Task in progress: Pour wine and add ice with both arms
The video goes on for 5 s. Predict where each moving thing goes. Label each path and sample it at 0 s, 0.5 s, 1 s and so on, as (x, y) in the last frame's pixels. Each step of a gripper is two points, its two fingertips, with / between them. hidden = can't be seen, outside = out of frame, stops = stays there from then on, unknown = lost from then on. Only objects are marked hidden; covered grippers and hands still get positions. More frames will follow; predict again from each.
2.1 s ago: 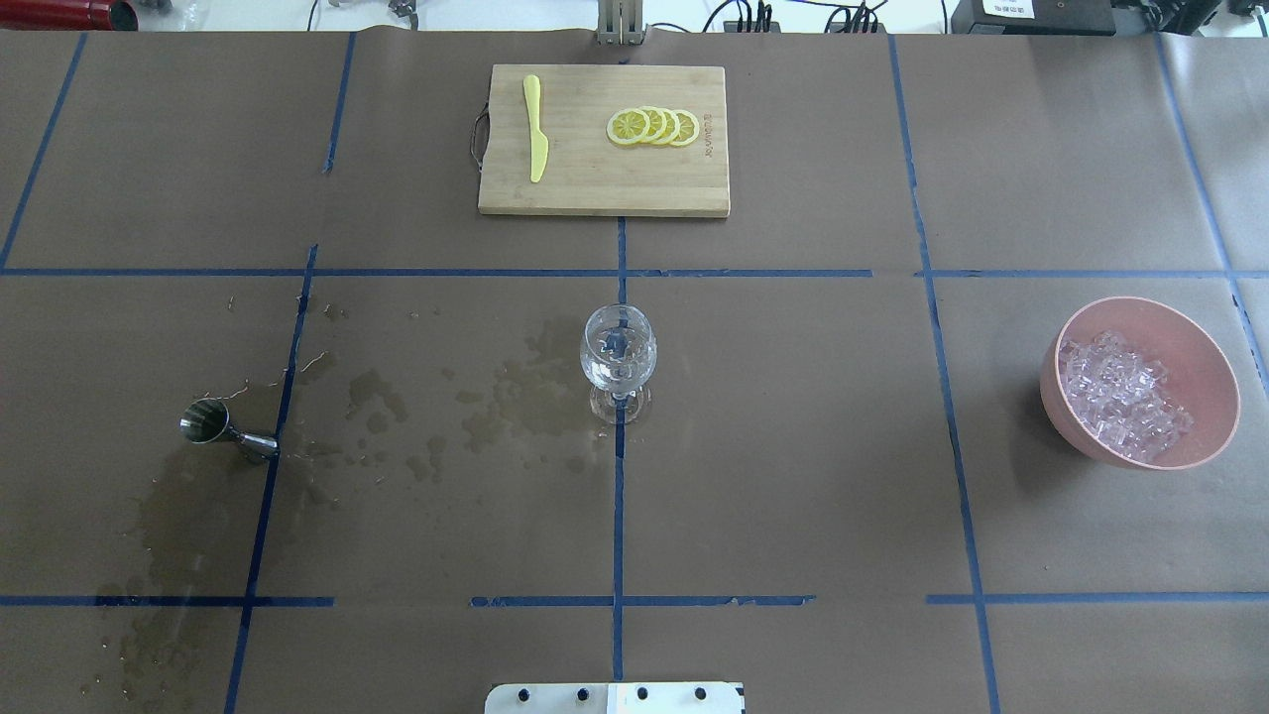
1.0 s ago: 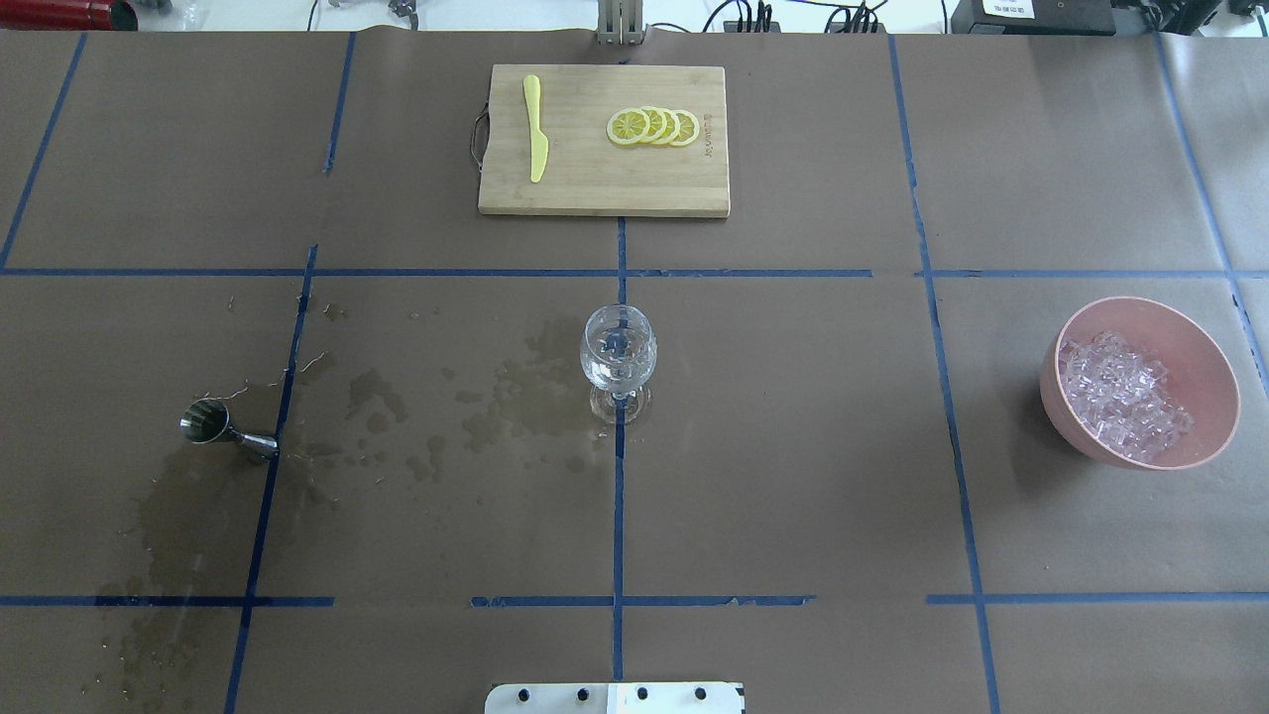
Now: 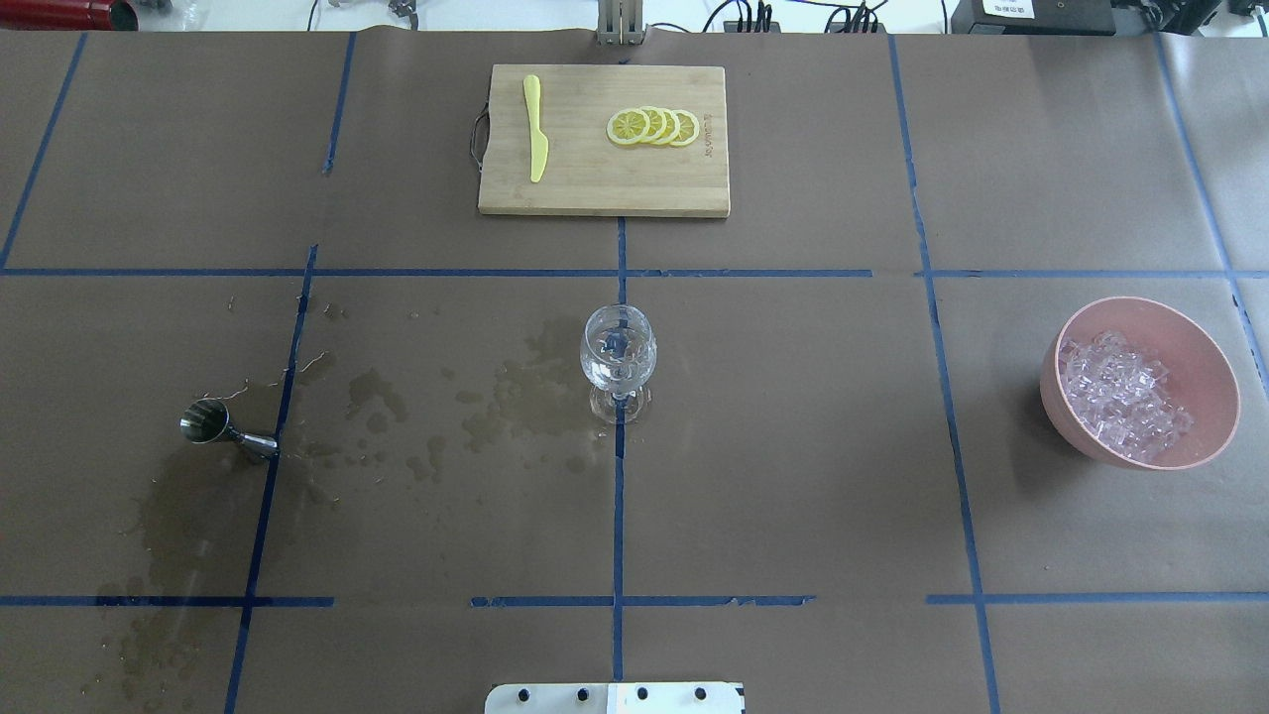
robot's left gripper: outside outside outside/(14, 181) (49, 208)/(117, 242) (129, 291)/(201, 316) (171, 363)/(245, 385) (175, 391)/(249, 412) (188, 411)/(260, 431) (210, 420)/(281, 436) (222, 418)/(278, 431) (229, 416)/(265, 424)

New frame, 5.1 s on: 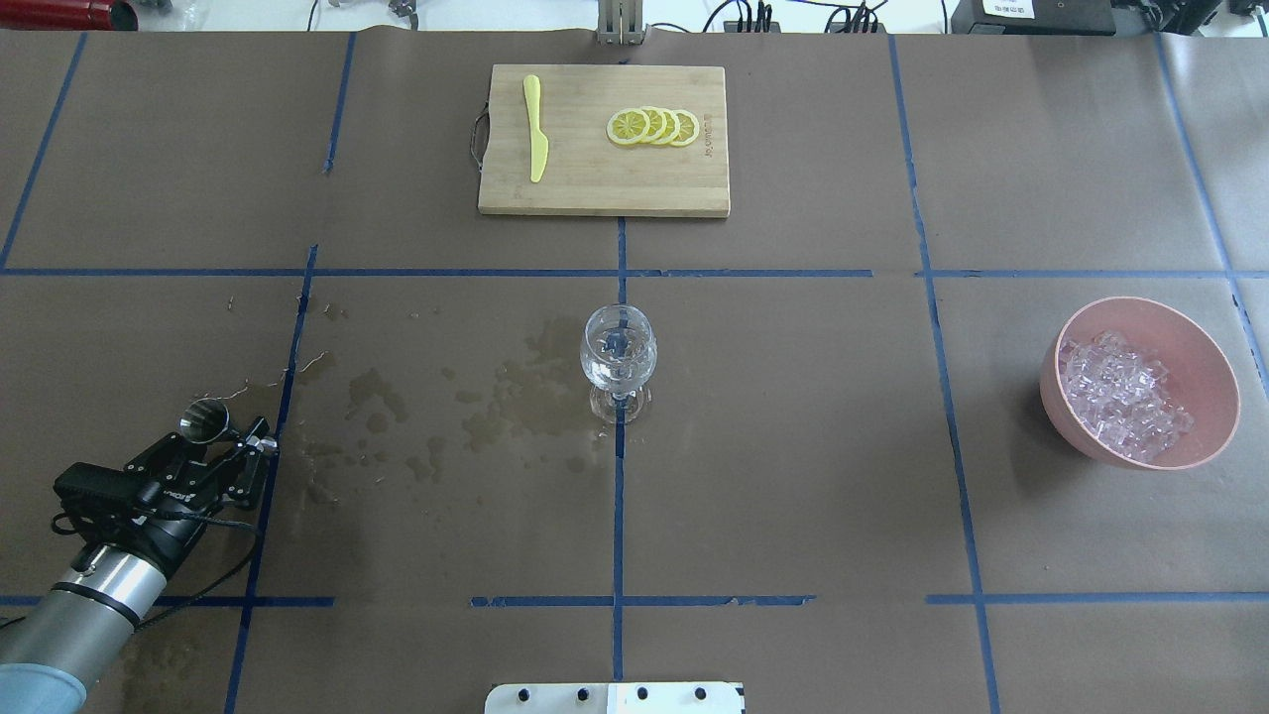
steel jigger: (226, 430) (226, 430) (226, 430) (226, 430) (226, 430) (219, 425) (201, 416) (206, 415) (264, 427) (344, 412) (406, 356)
robot's left gripper: (228, 416)/(265, 424) (230, 421)/(266, 429) (230, 426)/(265, 434) (226, 425)/(257, 432) (228, 425)/(257, 432) (234, 424)/(250, 427) (211, 413)/(227, 417) (203, 401)/(221, 409) (282, 419)/(297, 433) (368, 414)/(379, 432) (424, 348)/(433, 366)

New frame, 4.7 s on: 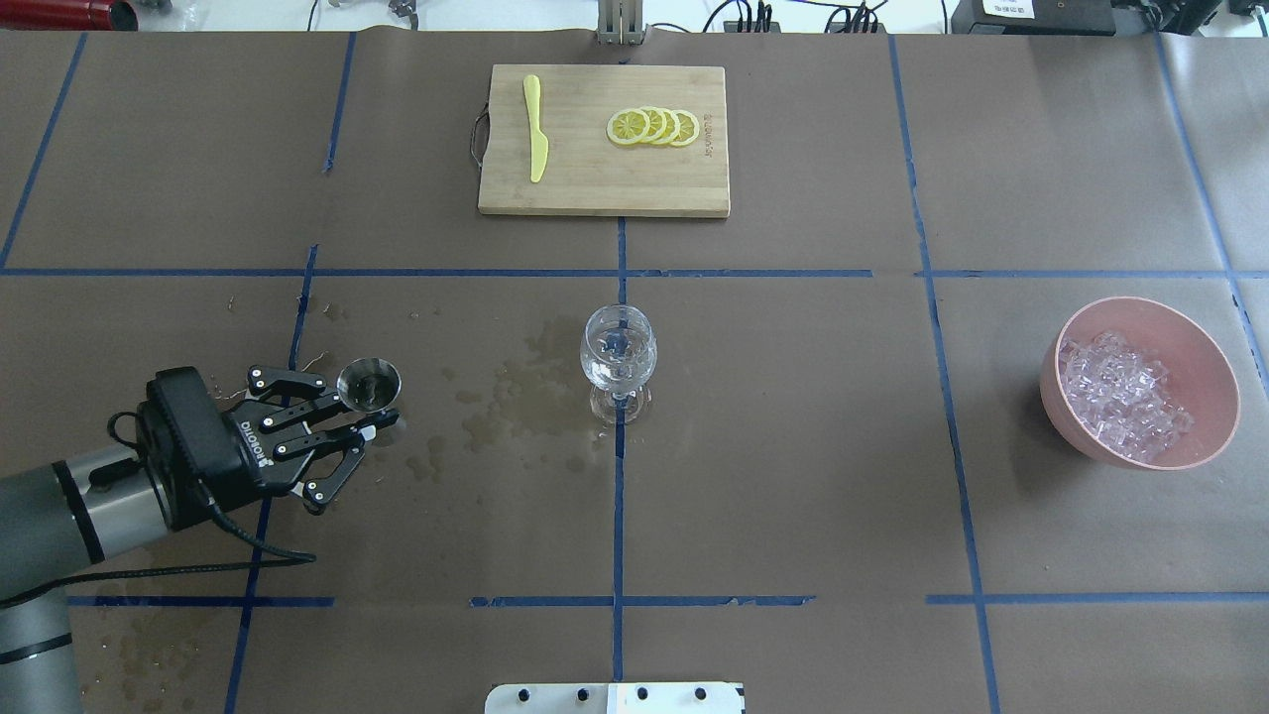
steel jigger: (373, 395) (423, 337) (477, 314) (537, 340) (559, 369) (560, 379) (558, 383) (556, 383) (557, 381) (559, 379) hidden
robot's left gripper: (389, 394)/(399, 413) (437, 329)/(446, 348) (488, 311)/(499, 329) (520, 352)/(532, 369) (547, 373)/(559, 390) (554, 373)/(567, 391) (550, 377)/(562, 394) (547, 378)/(560, 395) (551, 376)/(564, 394) stops

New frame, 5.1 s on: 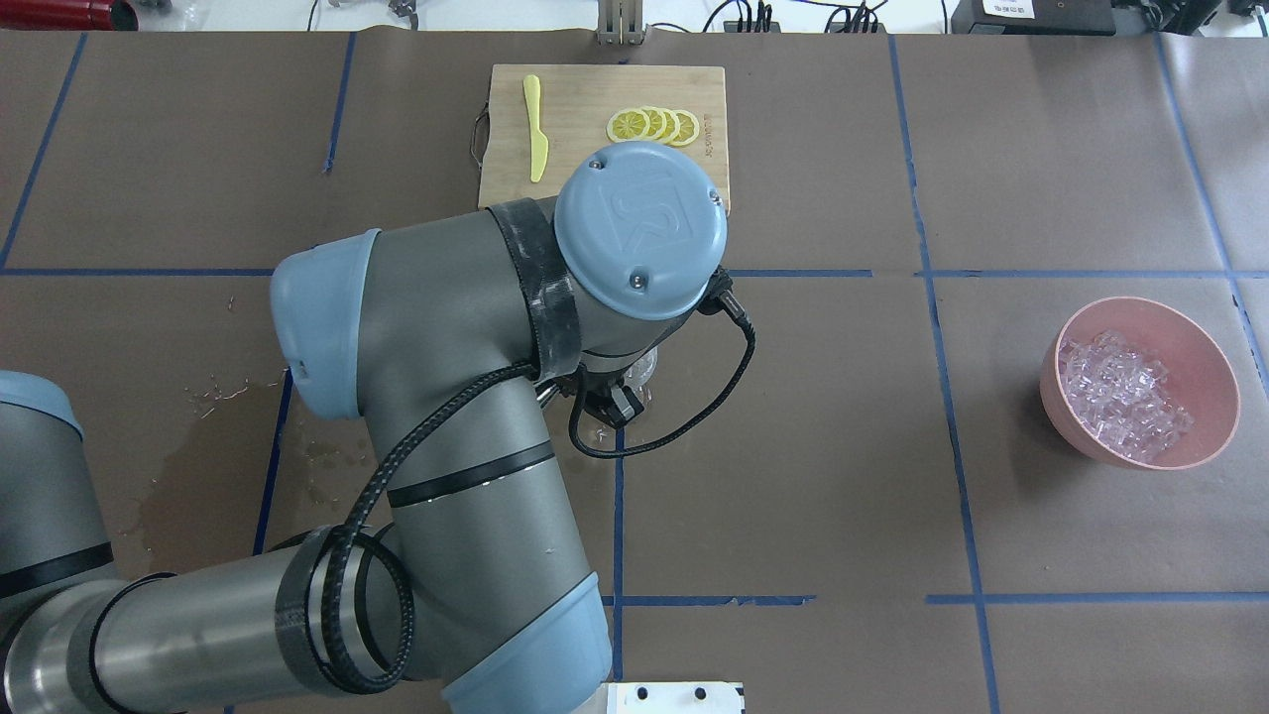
steel jigger: hidden hidden hidden hidden (520, 369) (482, 347) (379, 309) (288, 249) (195, 230) (172, 265) (190, 336)
robot's left gripper: (556, 374)/(570, 391) (550, 374)/(564, 392) (552, 372)/(565, 390) (552, 371)/(564, 389) (527, 374)/(540, 393) (457, 332)/(471, 351) (373, 303)/(389, 319) (305, 260)/(326, 272) (195, 241)/(216, 249) (183, 277)/(202, 281) (200, 343)/(218, 347)

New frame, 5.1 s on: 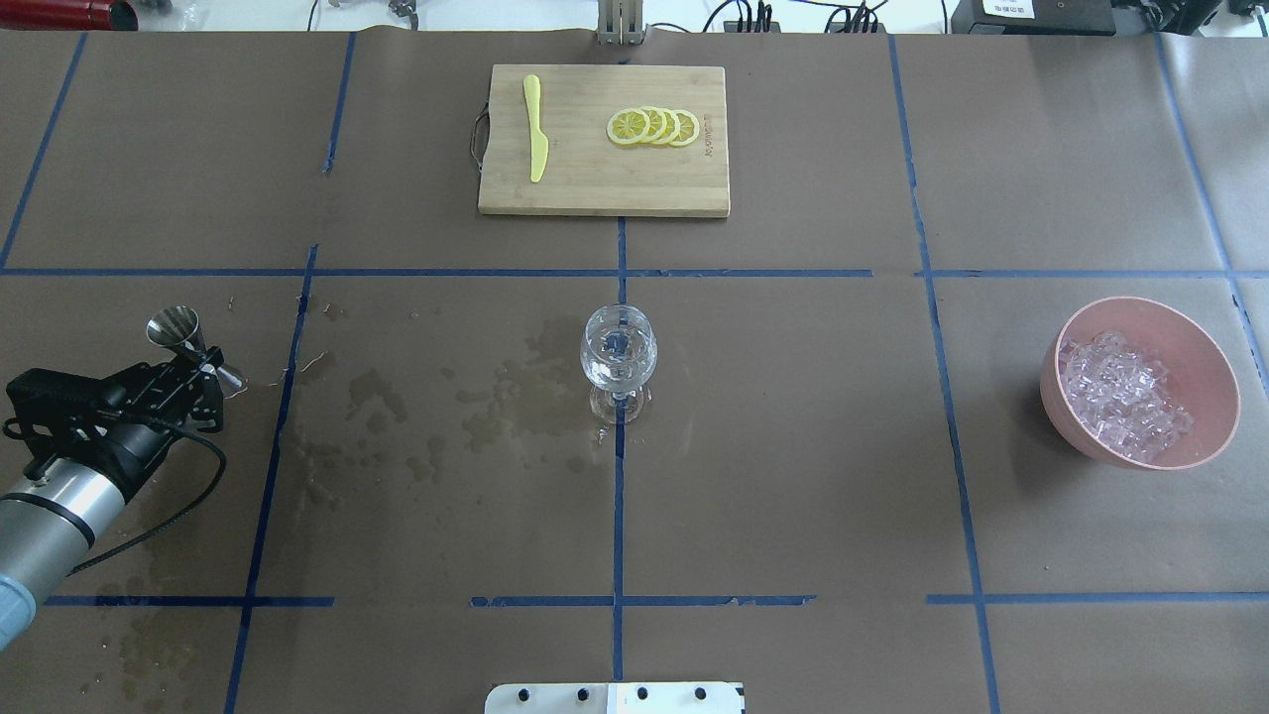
steel jigger: (194, 349) (202, 376) (213, 393) (219, 401) (223, 405) (225, 406) (220, 420) stops
robot's left gripper: (202, 351)/(220, 355) (214, 384)/(231, 387) (222, 395)/(239, 398) (228, 404)/(245, 407) (233, 407)/(250, 410) (231, 406)/(251, 410) (226, 406)/(255, 411) (205, 391)/(248, 397) (166, 379)/(239, 387) (153, 362)/(228, 379) (139, 308)/(216, 341)

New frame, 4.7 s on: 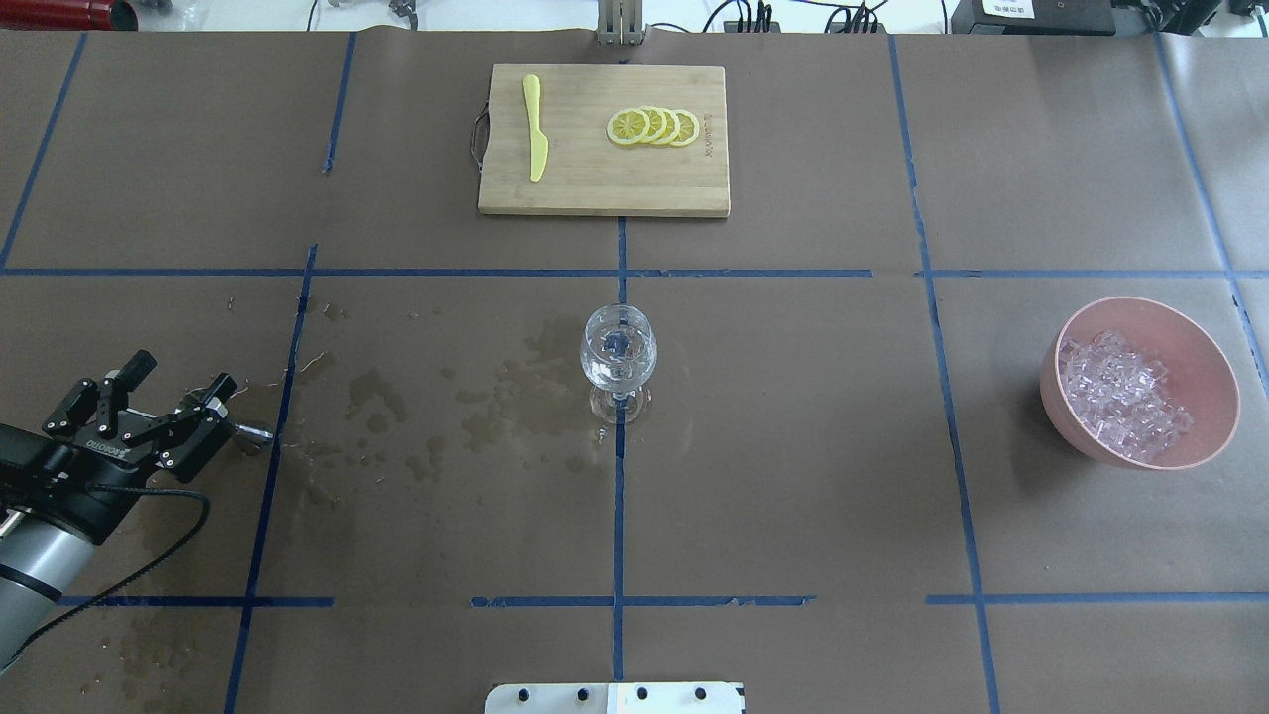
robot's left gripper: (153, 354)/(229, 377) (128, 277)/(205, 314) (35, 199)/(114, 248) outside outside outside outside stops
robot's right gripper: outside outside outside outside outside outside outside (1182, 335)/(1256, 329) (1133, 366)/(1203, 356) (1120, 387)/(1174, 377) (1113, 394)/(1166, 383)

